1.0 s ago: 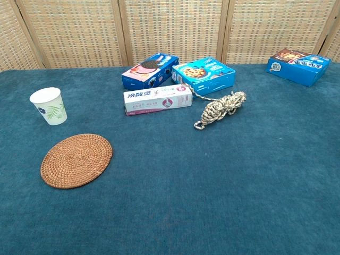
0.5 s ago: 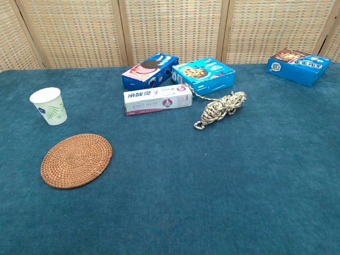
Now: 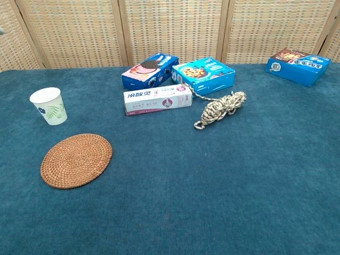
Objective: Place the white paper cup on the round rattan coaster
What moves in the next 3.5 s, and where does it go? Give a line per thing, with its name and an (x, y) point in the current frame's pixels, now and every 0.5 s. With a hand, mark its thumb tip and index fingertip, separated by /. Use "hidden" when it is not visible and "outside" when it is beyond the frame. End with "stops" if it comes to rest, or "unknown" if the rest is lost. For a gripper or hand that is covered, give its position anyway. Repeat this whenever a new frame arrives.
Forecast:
white paper cup: (50, 106) (50, 106) (49, 106) (46, 100) (47, 99) (57, 117) (68, 135) (71, 142)
five-fingered robot hand: (0, 77)/(4, 32) (27, 105)/(52, 59) (44, 115)/(67, 77) (46, 108)/(63, 79) (45, 106)/(67, 74) (53, 126)/(82, 88) (65, 144)/(97, 101) (60, 150)/(95, 96)

